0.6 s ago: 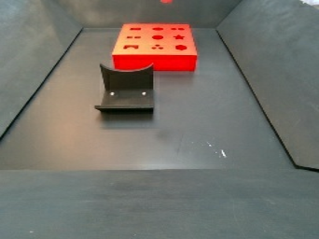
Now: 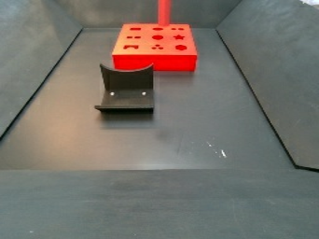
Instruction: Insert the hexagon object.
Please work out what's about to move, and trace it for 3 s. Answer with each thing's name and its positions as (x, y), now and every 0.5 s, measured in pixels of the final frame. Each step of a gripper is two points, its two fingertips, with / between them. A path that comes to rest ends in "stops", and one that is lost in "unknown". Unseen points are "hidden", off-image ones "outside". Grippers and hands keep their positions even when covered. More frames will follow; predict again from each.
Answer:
red hexagonal peg: (164, 6) (174, 10) (180, 15) (185, 20) (186, 23) (185, 26) (184, 27)
robot gripper: outside outside outside (182, 4)/(194, 4) (181, 10)/(194, 10) (180, 16)/(193, 16) (179, 20)/(192, 20)

